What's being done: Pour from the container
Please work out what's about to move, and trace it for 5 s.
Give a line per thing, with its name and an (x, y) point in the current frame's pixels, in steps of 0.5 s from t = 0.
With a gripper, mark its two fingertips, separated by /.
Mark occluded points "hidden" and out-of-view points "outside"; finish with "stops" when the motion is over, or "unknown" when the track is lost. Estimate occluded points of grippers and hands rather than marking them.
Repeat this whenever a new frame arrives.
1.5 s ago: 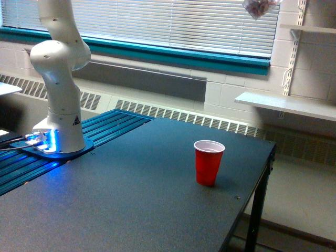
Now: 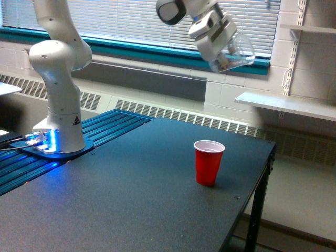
clear plastic cup: (233, 52) (215, 68) (197, 84) (199, 92) (206, 98) (209, 101) (211, 102) (215, 102) (217, 102) (219, 100) (221, 98)
wrapped candies: (223, 61) (207, 74) (190, 88) (193, 95) (200, 101) (204, 104) (206, 104) (211, 106) (213, 107) (217, 108) (224, 145)
gripper: (230, 58)/(231, 57) (210, 75)/(211, 73) (193, 89)/(194, 88) (187, 99)/(189, 98) (199, 101)/(201, 99) (203, 101)/(205, 99) (204, 103)/(205, 101) (210, 101)/(212, 100) (212, 101)/(213, 99) (213, 99)/(214, 97) (215, 96)/(217, 94)

